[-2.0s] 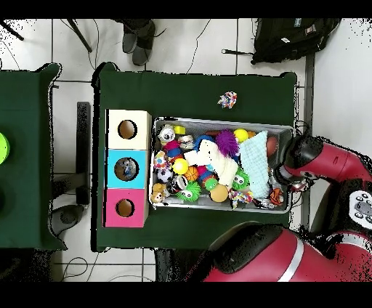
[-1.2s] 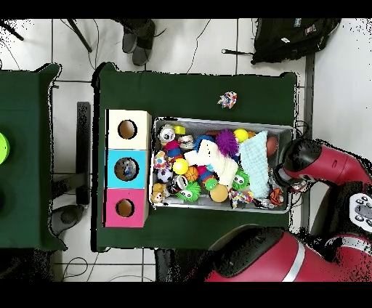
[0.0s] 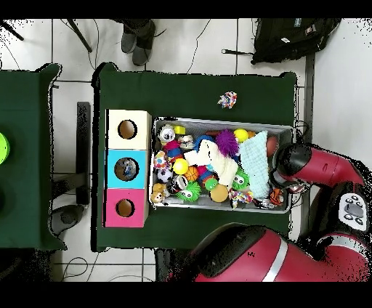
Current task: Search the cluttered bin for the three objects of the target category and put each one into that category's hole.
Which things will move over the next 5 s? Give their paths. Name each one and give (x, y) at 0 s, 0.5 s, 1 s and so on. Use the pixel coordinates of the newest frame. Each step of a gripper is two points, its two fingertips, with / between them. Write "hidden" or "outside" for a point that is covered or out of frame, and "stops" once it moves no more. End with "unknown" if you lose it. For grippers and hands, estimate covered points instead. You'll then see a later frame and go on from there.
gripper: (285, 181)/(293, 190) (286, 181)/(293, 189) (287, 178)/(295, 187) (288, 178)/(295, 185) (289, 178)/(293, 184) (289, 178)/(292, 181) (287, 172)/(295, 180) (288, 170)/(295, 179) (288, 171)/(294, 178) (290, 159)/(290, 159) (291, 153)/(291, 153)

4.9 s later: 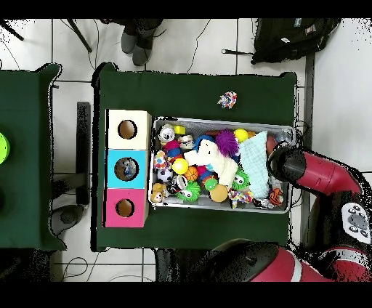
gripper: (291, 153)/(291, 153) (291, 151)/(291, 151) (293, 149)/(293, 149) (294, 150)/(294, 150) (297, 145)/(297, 146) (293, 135)/(299, 145) (295, 125)/(301, 135) (299, 119)/(303, 129) (280, 118)/(284, 129) (271, 120)/(275, 131) (264, 126)/(268, 136)

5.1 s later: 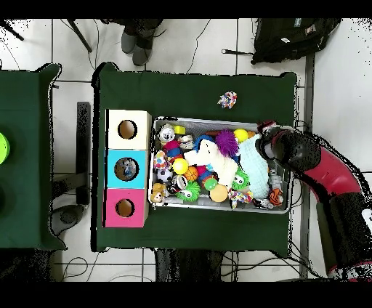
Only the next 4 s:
gripper: (262, 128)/(266, 138) (259, 131)/(263, 140) (266, 134)/(271, 144) (282, 138)/(288, 148) (283, 136)/(289, 145) (282, 136)/(287, 145) (281, 136)/(287, 146) (282, 140)/(289, 149) (295, 152)/(295, 152)

